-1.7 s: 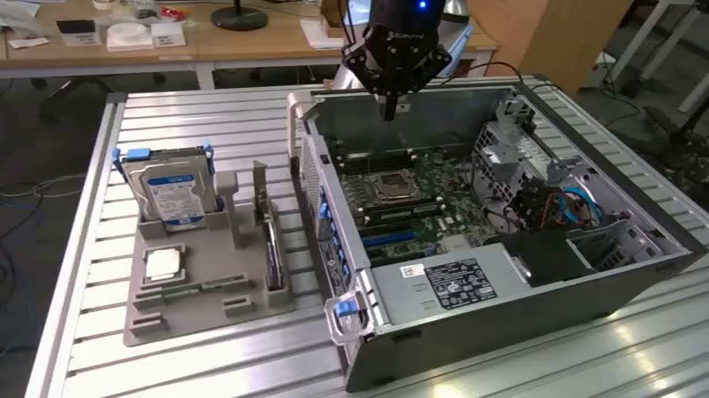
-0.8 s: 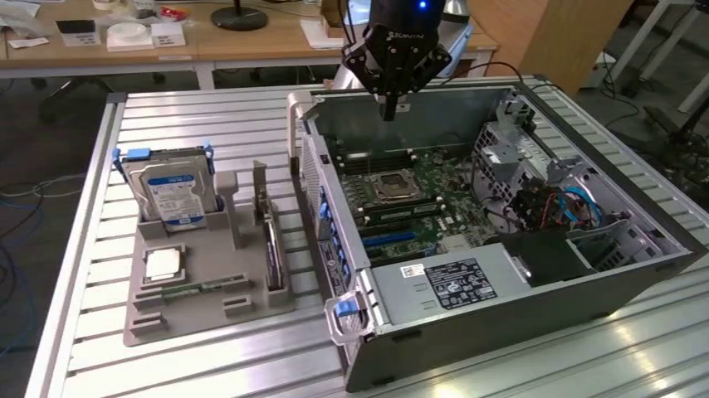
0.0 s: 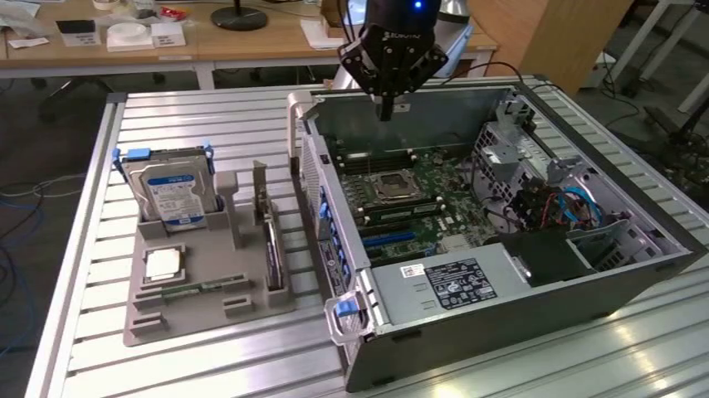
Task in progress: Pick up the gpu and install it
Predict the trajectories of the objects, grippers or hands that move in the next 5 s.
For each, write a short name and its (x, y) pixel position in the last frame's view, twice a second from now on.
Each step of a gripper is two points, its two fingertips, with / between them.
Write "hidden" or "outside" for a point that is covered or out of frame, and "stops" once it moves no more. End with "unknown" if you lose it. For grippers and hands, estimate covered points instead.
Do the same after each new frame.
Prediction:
gripper: (381, 117)/(381, 117) (372, 118)/(371, 118) (359, 119)/(359, 120) (345, 121)/(344, 121) (332, 123)/(332, 123) (319, 125)/(318, 125) (307, 126)/(306, 126) (297, 127)/(297, 127) (287, 129)/(287, 129) (281, 130)/(281, 130) (280, 130)/(280, 130)

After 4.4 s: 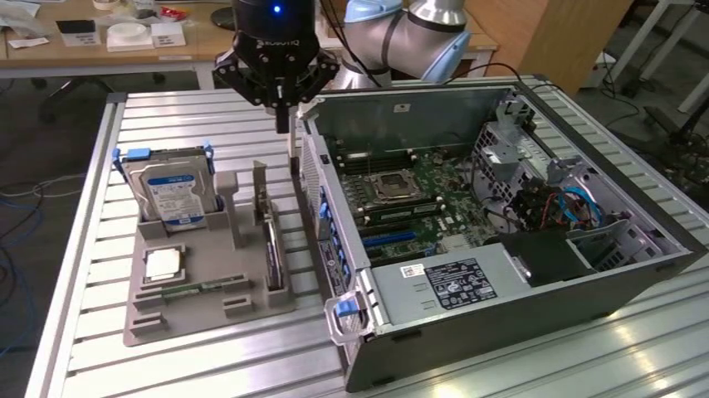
gripper: (282, 129)/(281, 130) (281, 130)/(280, 130) (275, 131)/(274, 131) (272, 131)/(272, 131) (273, 136)/(273, 136) (274, 142)/(274, 142) (275, 150)/(274, 150) (275, 158)/(274, 158) (275, 164)/(275, 164) (274, 165)/(273, 165) (268, 166)/(268, 166)

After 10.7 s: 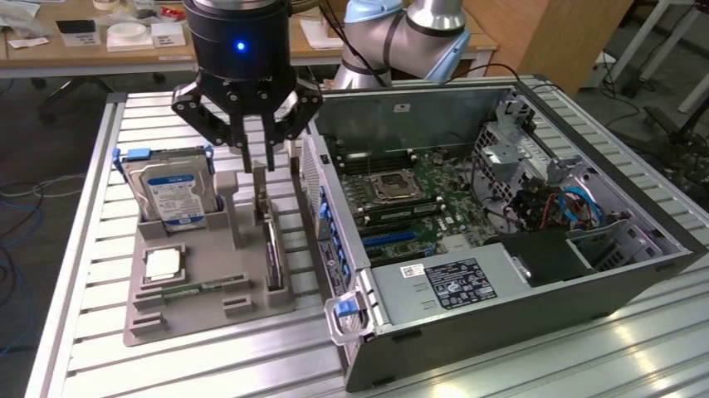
gripper: (266, 167)/(253, 168) (274, 166)/(245, 169) (277, 166)/(241, 169) (277, 172)/(242, 174) (276, 177)/(242, 180) (276, 183)/(242, 186) (275, 189)/(242, 192) (274, 194)/(241, 197) (274, 199)/(242, 202) stops

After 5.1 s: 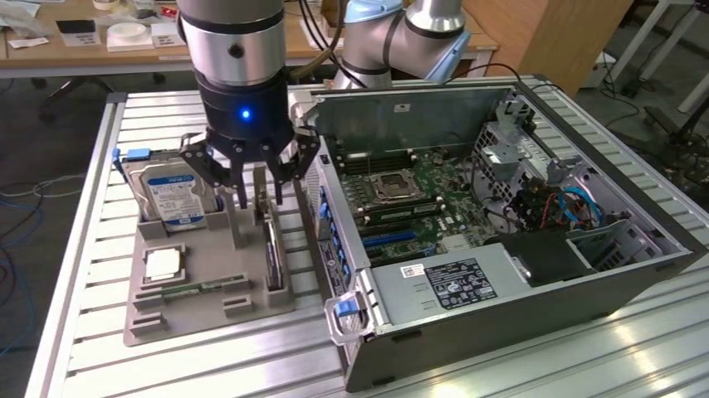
gripper: (277, 200)/(245, 203) (278, 205)/(246, 208) (278, 207)/(246, 210) (278, 209)/(247, 212) (280, 210)/(249, 214) (280, 214)/(249, 217) (280, 215)/(249, 218) (280, 218)/(250, 222) (281, 220)/(251, 223) (284, 222)/(254, 225) (284, 226)/(255, 230)

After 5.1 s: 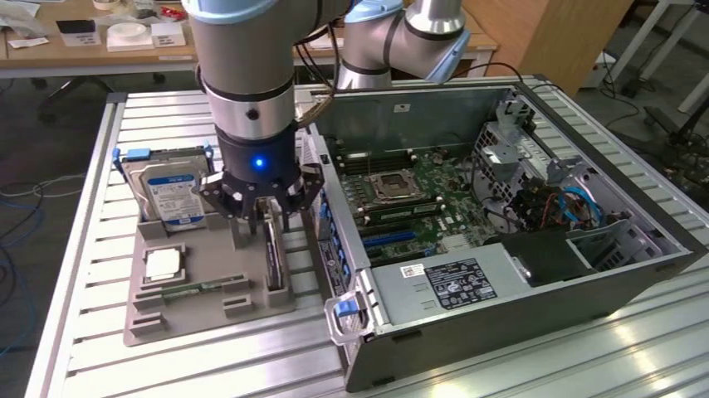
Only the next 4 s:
gripper: (284, 227)/(255, 230) (285, 231)/(256, 235) (285, 235)/(256, 239) (285, 239)/(257, 243) stops

